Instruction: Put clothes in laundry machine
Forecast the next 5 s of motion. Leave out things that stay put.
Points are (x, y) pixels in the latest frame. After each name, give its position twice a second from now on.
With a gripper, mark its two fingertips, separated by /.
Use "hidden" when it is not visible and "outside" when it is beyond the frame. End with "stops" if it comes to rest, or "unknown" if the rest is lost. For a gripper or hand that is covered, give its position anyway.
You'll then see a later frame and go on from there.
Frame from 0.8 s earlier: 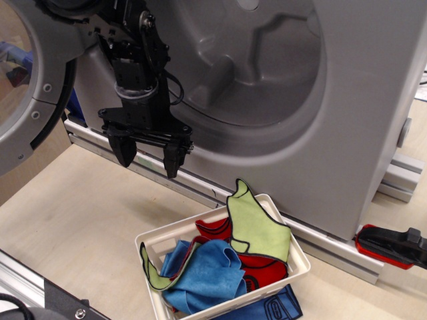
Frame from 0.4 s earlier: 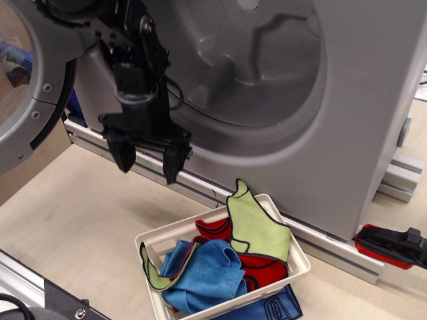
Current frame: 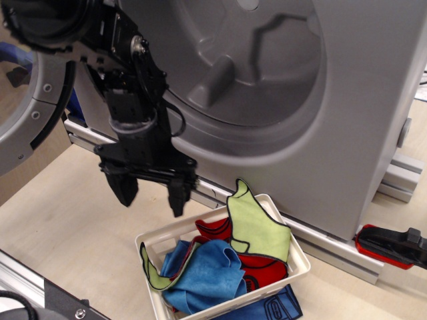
blue cloth: (204, 276) (204, 276) (204, 277) (203, 281) (203, 285) (193, 268) (183, 234) (177, 172) (198, 108) (232, 93) (241, 96)
red garment with black trim: (237, 257) (237, 257) (235, 260) (232, 268) (228, 276) (227, 258) (223, 217) (217, 145) (230, 74) (257, 58) (266, 64)
green garment with black trim: (237, 240) (237, 240) (237, 245) (237, 257) (237, 269) (236, 246) (232, 209) (227, 142) (239, 73) (261, 57) (265, 61)
light grey cloth: hidden hidden hidden hidden hidden (215, 273) (228, 255) (218, 248) (202, 256) (202, 261) (202, 261)
white plastic laundry basket: (222, 263) (222, 263) (222, 263) (222, 263) (222, 263) (217, 257) stops
black robot gripper: (127, 205)/(177, 215) (163, 237)/(217, 238) (189, 261)/(242, 258) (200, 274)/(243, 275) (211, 287)/(245, 291) (206, 262)/(225, 265) (201, 223)/(215, 227) (192, 155)/(205, 159) (206, 87)/(220, 89) (237, 71)/(252, 71) (246, 77)/(262, 75)

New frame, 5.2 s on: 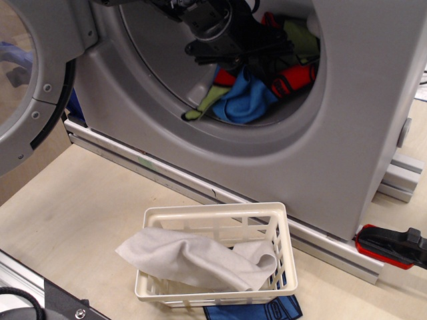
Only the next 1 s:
blue cloth: (244, 97) (241, 118) (240, 122)
red garment with black trim: (269, 67) (268, 82) (268, 85)
green garment with black trim: (266, 63) (258, 84) (257, 89)
black robot gripper: (249, 79)/(266, 77) (214, 105)/(257, 108) (207, 105)/(258, 110)

